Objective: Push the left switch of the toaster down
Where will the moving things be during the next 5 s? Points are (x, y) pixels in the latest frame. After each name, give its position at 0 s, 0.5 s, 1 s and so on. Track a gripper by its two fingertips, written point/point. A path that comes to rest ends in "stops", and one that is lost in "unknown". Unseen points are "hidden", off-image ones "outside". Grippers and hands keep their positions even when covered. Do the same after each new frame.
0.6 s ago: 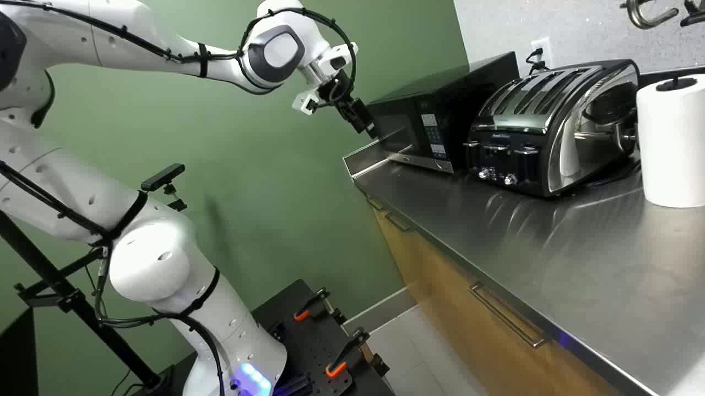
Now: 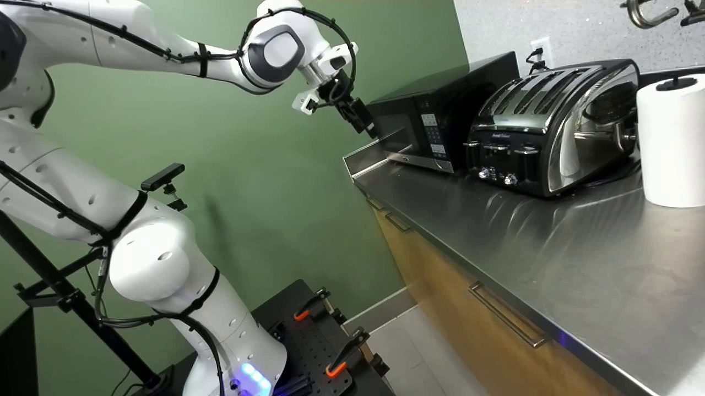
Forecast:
toaster lever switch: (470, 144) (470, 144) (470, 144) (470, 144) (470, 144) (470, 144) (470, 144) (470, 144) (471, 147) (471, 157) (472, 163)
gripper: (376, 135)/(363, 131) (383, 129)/(369, 125) (418, 126)/(406, 127) (450, 133)/(447, 133) (454, 131)/(454, 131) (459, 139)/(459, 139) (469, 141)/(469, 141) (472, 139)/(472, 139) (473, 141)/(473, 141) (474, 149)/(474, 149) (476, 164)/(476, 164)

